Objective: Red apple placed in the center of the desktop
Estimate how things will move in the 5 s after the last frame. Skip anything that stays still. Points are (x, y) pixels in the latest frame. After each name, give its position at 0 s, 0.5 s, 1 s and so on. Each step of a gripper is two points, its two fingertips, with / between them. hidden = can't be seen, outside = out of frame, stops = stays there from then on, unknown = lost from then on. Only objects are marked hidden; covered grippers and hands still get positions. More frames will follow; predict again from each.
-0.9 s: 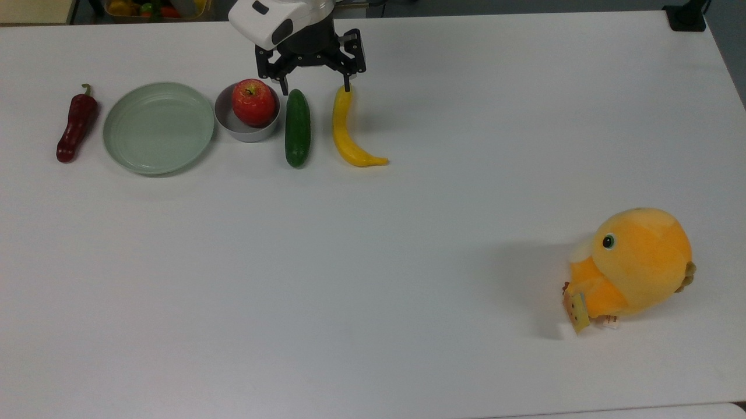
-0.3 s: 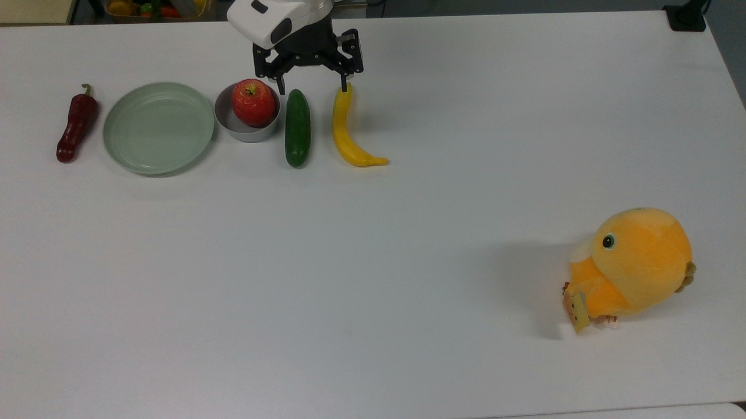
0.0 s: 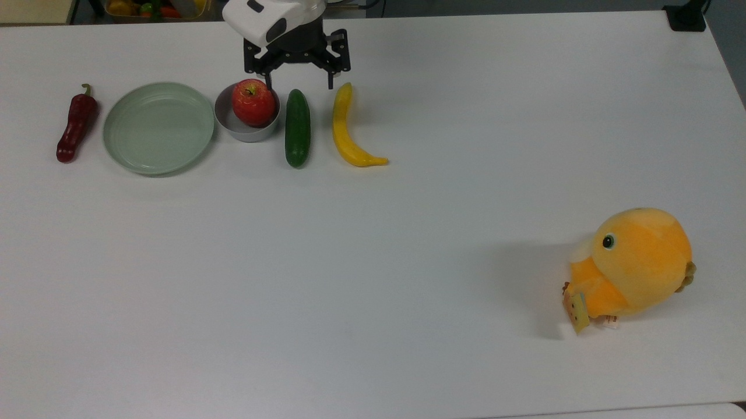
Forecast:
red apple: (253, 102) (253, 102) (253, 102) (253, 103) (254, 103) (253, 101) (249, 104) (245, 113) (250, 172) (271, 194) (285, 210)
gripper: (272, 85)/(328, 84) (231, 81)/(284, 84) (221, 88)/(272, 90) (227, 93)/(276, 95) (233, 99)/(276, 99) (236, 100)/(271, 99) (229, 99)/(265, 100) (224, 104)/(263, 105) (231, 167)/(269, 176) (259, 198)/(295, 209) (263, 198)/(304, 210)

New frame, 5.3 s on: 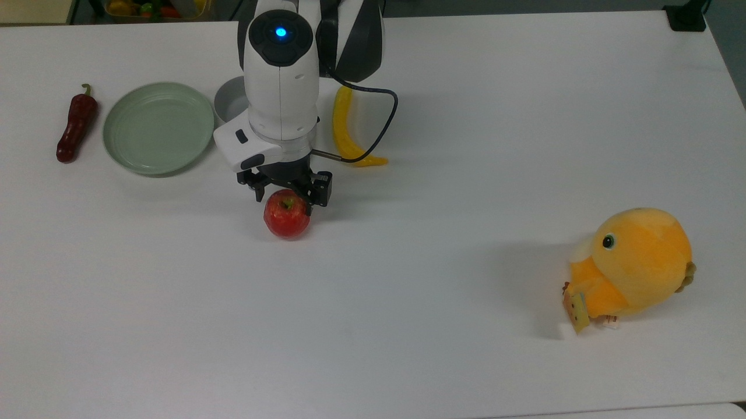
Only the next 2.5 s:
gripper: (261, 197)/(307, 210) (271, 174)/(323, 186) (264, 86)/(323, 92) (275, 68)/(333, 72) stops

